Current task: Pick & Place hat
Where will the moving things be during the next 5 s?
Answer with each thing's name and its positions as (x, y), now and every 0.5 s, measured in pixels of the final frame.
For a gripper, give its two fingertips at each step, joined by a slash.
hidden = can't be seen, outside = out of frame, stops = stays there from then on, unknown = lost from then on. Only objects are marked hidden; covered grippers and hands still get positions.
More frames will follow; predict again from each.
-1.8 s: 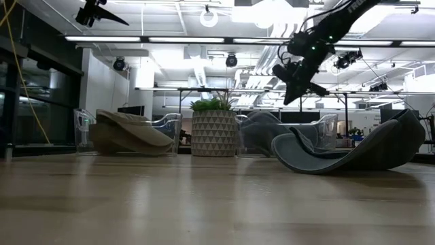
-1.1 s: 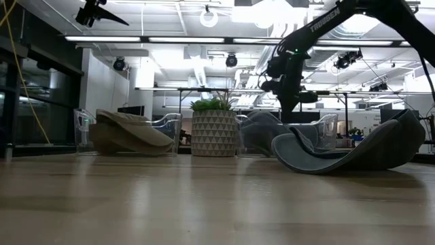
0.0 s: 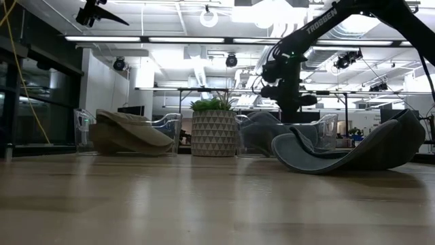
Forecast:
robot's right gripper: (287, 125)/(287, 125) (282, 132)/(282, 132) (285, 131)/(285, 131) (284, 119)/(284, 119) (282, 108)/(282, 108) (275, 100)/(275, 100) (282, 105)/(280, 105) (272, 123)/(266, 117) (271, 123)/(269, 119) (271, 110)/(271, 110) (271, 108)/(271, 108)

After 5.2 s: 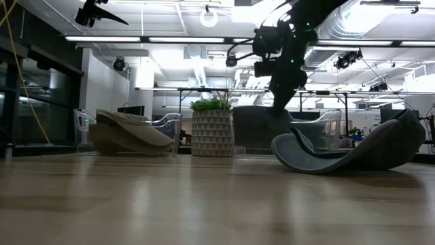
blue-gray baseball cap: (275, 131) (279, 138) stops
robot's right gripper: (274, 116)/(274, 116) (276, 131)/(276, 131) (272, 135)/(272, 135) (267, 117)/(266, 117) (276, 113)/(277, 113) (274, 130)/(274, 130) (274, 126)/(274, 126) (279, 86)/(279, 86) (317, 50)/(317, 50) (348, 38)/(348, 38) (393, 65)/(393, 65)

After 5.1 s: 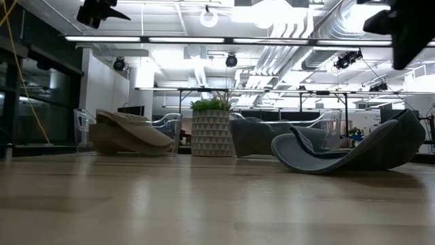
dark gray baseball cap: (359, 146) (359, 146) (359, 146) (359, 146) (359, 146) (356, 146) (350, 146) (349, 146) (350, 147) (350, 141) (333, 109)
robot's left gripper: (130, 15)/outside (155, 19)/outside (185, 39)/(202, 8) (200, 52)/(219, 20) (200, 52)/(219, 20) (200, 51)/(219, 18) (200, 50)/(219, 18) (200, 50)/(219, 17) (200, 49)/(218, 15) stops
robot's right gripper: (402, 70)/(402, 70) outside/(428, 87) (422, 87)/(385, 86) (412, 99)/(385, 98) (407, 121)/(370, 114) (398, 154)/(364, 141) (376, 152)/(360, 145) (372, 152)/(352, 141) (391, 172)/(369, 161) (394, 172)/(392, 171) (329, 120)/(328, 120)

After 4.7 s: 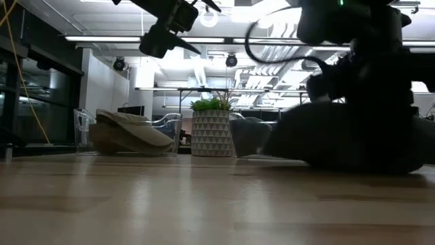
dark gray baseball cap: (350, 138) (321, 90) (292, 41) (273, 10) (269, 5) (266, 1) (264, 1) (261, 1) (263, 2) (266, 4) (265, 7)
robot's left gripper: (199, 48)/(217, 14) (193, 49)/(212, 15) (212, 21)/outside outside outside outside outside outside outside outside outside
robot's right gripper: (383, 170)/(383, 170) (306, 74)/(306, 75) (283, 1)/(284, 2) outside outside outside outside outside outside outside outside

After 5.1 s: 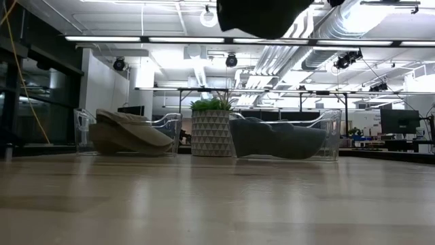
dark gray baseball cap: (264, 8) (241, 4) (225, 3) (212, 2) (213, 2) (213, 3) (214, 4) (217, 5) (220, 4) stops
robot's right gripper: outside outside outside outside/(263, 5) outside/(255, 19) outside/(229, 8) outside outside outside stops

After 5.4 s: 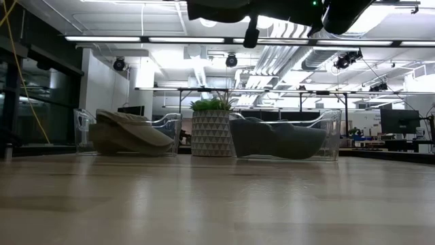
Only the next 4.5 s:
dark gray baseball cap: (221, 3) (220, 4) (226, 7) (243, 23) (266, 48) (276, 76) (274, 99) (284, 107) (269, 102) (264, 104)
robot's right gripper: outside outside outside (239, 3)/(239, 3) (276, 26)/(276, 26) (283, 61)/(283, 61) (274, 87)/(274, 87) (289, 101)/(289, 101) (273, 89)/(273, 89) (267, 94)/(267, 94)

